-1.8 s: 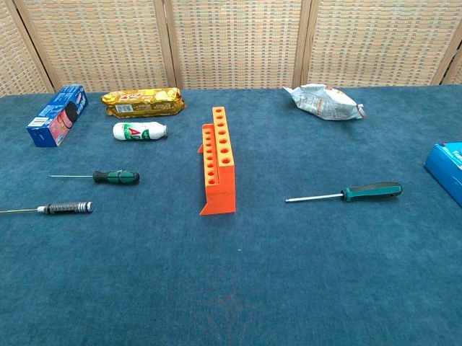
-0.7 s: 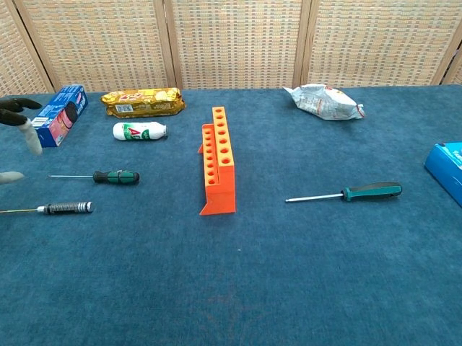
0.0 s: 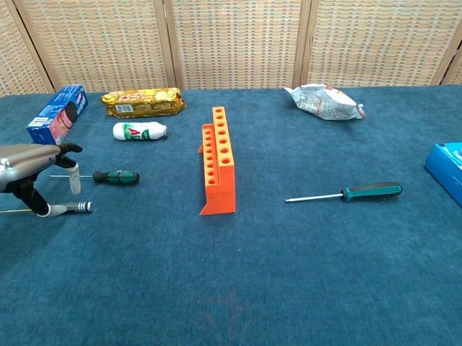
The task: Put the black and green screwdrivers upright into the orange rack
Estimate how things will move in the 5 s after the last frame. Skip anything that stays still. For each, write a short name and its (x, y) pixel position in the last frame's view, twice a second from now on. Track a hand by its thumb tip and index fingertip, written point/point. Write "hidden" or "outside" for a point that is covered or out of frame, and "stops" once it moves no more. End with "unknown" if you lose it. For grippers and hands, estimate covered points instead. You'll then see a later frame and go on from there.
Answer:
black and silver screwdriver: (49, 209) (49, 209) (49, 209) (53, 202) (93, 152) (171, 54) (219, 68) (223, 84) (227, 87) (231, 94) (226, 110)
five-fingered robot hand: (66, 208)/(77, 192) (75, 213)/(84, 199) (79, 216)/(86, 201) (79, 208)/(83, 195) (109, 148)/(110, 133) (177, 28)/(169, 14) (228, 31)/(217, 17) (232, 50)/(222, 35) (236, 54)/(226, 40) (241, 62)/(231, 49) (235, 80)/(225, 67)

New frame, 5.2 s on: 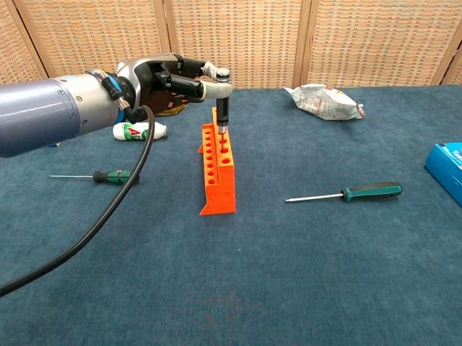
black and silver screwdriver: (222, 118) (223, 132) (224, 136) (226, 138) (226, 138) (226, 138) (226, 138) (226, 138) (226, 139) (226, 140) (224, 142)
five-fingered robot hand: (230, 89)/(220, 76) (231, 108)/(221, 94) (234, 112)/(224, 98) (235, 114)/(232, 99) (237, 110)/(237, 80) (218, 79)/(236, 51) (186, 43)/(234, 61) (186, 43)/(226, 84) (189, 52)/(228, 92) (185, 57)/(224, 99) (181, 61)/(218, 104)

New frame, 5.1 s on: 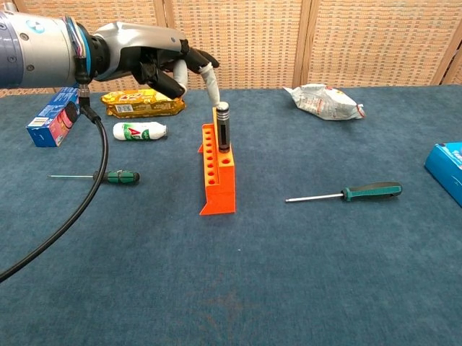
dark green screwdriver with thin shaft: (97, 177) (97, 177) (97, 177) (97, 177) (97, 176) (98, 176) (98, 176) (97, 176) (101, 175) (134, 136) (176, 46)
five-fingered robot hand: (180, 61)/(217, 105) (161, 64)/(184, 69) (100, 147)/(111, 122) (109, 174)/(116, 155) (118, 173)/(122, 161) (121, 180)/(126, 170) (121, 183)/(127, 169) (120, 186)/(128, 168) (124, 185)/(128, 172) (146, 133)/(147, 118) (181, 25)/(172, 12)

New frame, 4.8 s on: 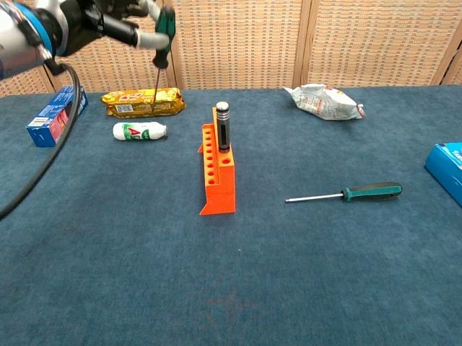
dark green screwdriver with thin shaft: (162, 56) (198, 30) (213, 53) (214, 55) (220, 55) (221, 64) (221, 86) (221, 103) (219, 113) (216, 114) (214, 115)
five-fingered robot hand: (167, 41)/(160, 19) (201, 0)/(191, 0) (218, 24)/(208, 14) (220, 27)/(210, 17) (225, 27)/(216, 17) (227, 37)/(218, 27) (226, 63)/(217, 52) (225, 82)/(217, 71) (221, 93)/(214, 81) (219, 95)/(214, 79) (213, 82)/(209, 58)

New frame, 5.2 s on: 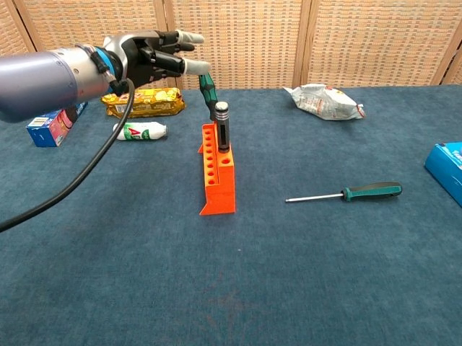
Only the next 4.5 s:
five-fingered robot hand: (209, 68)/(203, 40) (154, 6)/(198, 9) (173, 9)/(209, 37) (183, 37)/(218, 64) (193, 48)/(227, 74) (201, 53)/(237, 81) (206, 54)/(242, 84) (210, 55)/(247, 87) (207, 51)/(246, 84) (201, 14)/(224, 6)

